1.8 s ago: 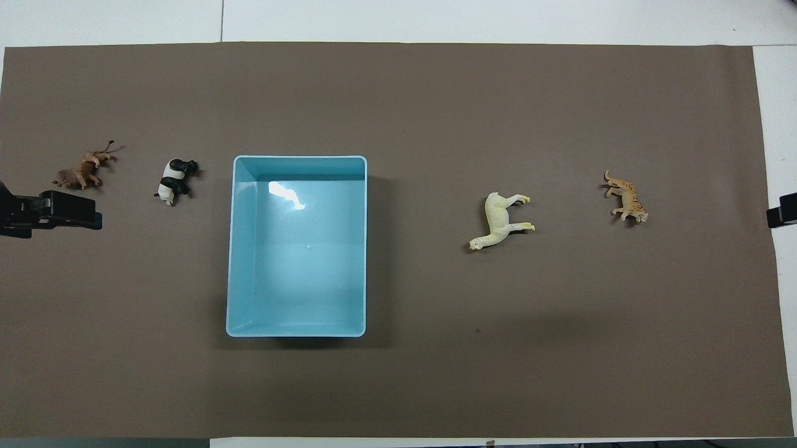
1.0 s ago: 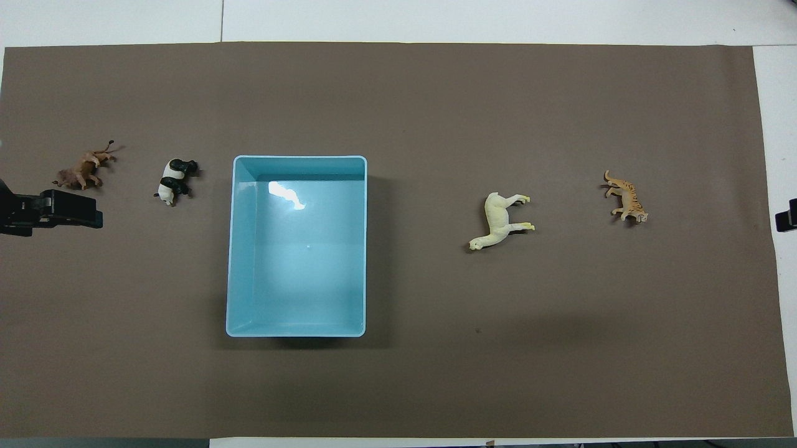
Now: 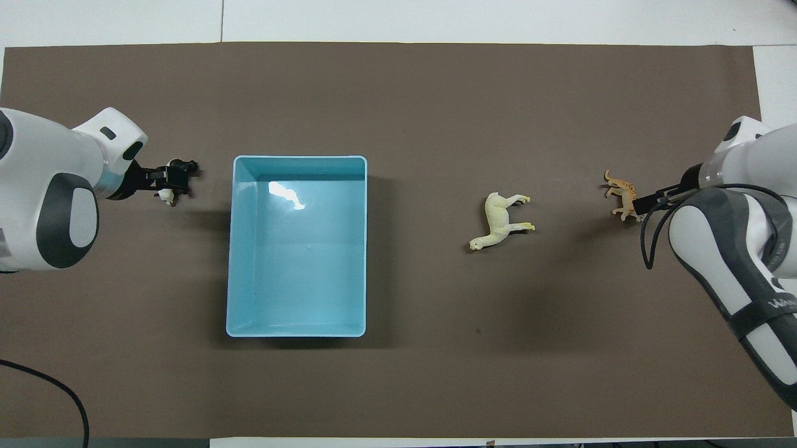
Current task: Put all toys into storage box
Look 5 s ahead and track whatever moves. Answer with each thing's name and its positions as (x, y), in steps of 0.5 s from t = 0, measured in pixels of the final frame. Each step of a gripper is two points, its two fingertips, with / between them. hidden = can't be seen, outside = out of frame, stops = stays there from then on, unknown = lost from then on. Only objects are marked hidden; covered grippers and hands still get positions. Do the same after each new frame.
orange toy tiger: (625, 199) (625, 199) (626, 199) (624, 198) (547, 190) (365, 195) hidden hidden (301, 244) stops
black and white toy panda: (176, 180) (176, 180) (176, 180) (176, 180) (175, 180) (164, 172) (132, 154) (202, 172) (275, 192) (339, 263) (341, 265)
robot's left gripper: (179, 182)/(131, 186) (187, 177)/(142, 180) (191, 173)/(146, 176) (186, 169)/(143, 173) (191, 173)/(152, 177) (179, 173)/(158, 176) (147, 147)/(124, 150) (193, 152)/(167, 156) (306, 193)/(264, 200) (196, 169)/(139, 172) (95, 160)/(42, 163)
robot's right gripper: (683, 191)/(637, 205) (648, 184)/(609, 201) (641, 193)/(612, 207) (632, 197)/(618, 202) (537, 162)/(519, 162) (326, 209)/(307, 202) (305, 234)/(281, 223) (422, 200)/(369, 175) (533, 185)/(484, 179) (528, 198)/(484, 198) (521, 198)/(478, 199)

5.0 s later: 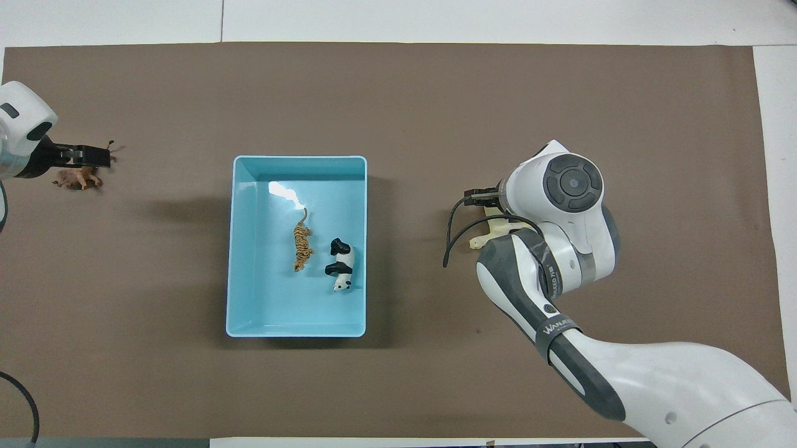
orange toy tiger: (301, 244) (301, 244) (301, 244) (301, 244) (301, 244) (301, 244) (314, 231) (325, 220) stops
cream toy llama: (501, 220) (501, 220) (502, 220) (496, 204) (363, 215) (290, 231) (288, 221) (288, 212) stops
brown toy lion: (86, 169) (86, 169) (86, 169) (86, 169) (86, 169) (86, 169) (86, 169) (80, 155) (100, 131) (190, 157) (306, 220)
robot's left gripper: (98, 159)/(45, 161) (68, 174)/(24, 191) (40, 155)/(6, 183) (41, 140)/(27, 182) (35, 138)/(40, 184) (53, 145)/(63, 187) (63, 152)/(74, 191) (66, 156)/(71, 175) (73, 107)/(73, 129) (184, 135)/(168, 154) (298, 195)/(276, 204)
robot's right gripper: (521, 198)/(478, 199) (512, 210)/(469, 206) (514, 208)/(480, 205) (510, 203)/(487, 201) (360, 187)/(332, 174) (311, 220)/(285, 205) (353, 212)/(312, 175) (557, 139)/(504, 115) (712, 123)/(652, 126) (784, 148)/(716, 156) outside/(771, 205)

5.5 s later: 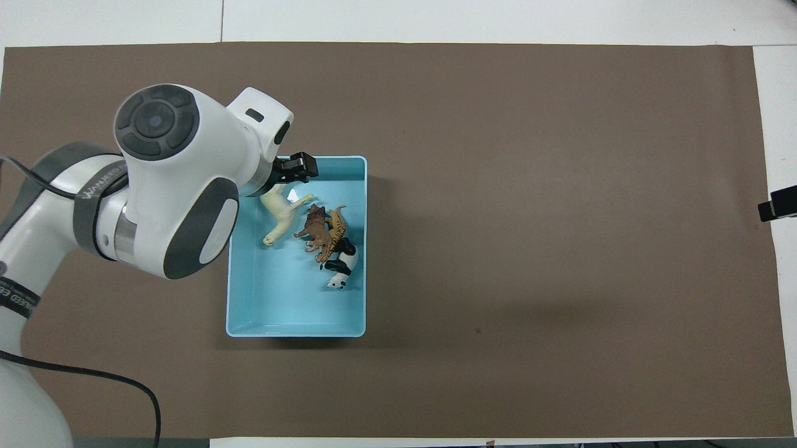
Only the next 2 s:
robot's left gripper: (287, 170)/(236, 181) (111, 161)/(49, 172) (63, 198)/outside (43, 196)/outside (65, 196)/outside

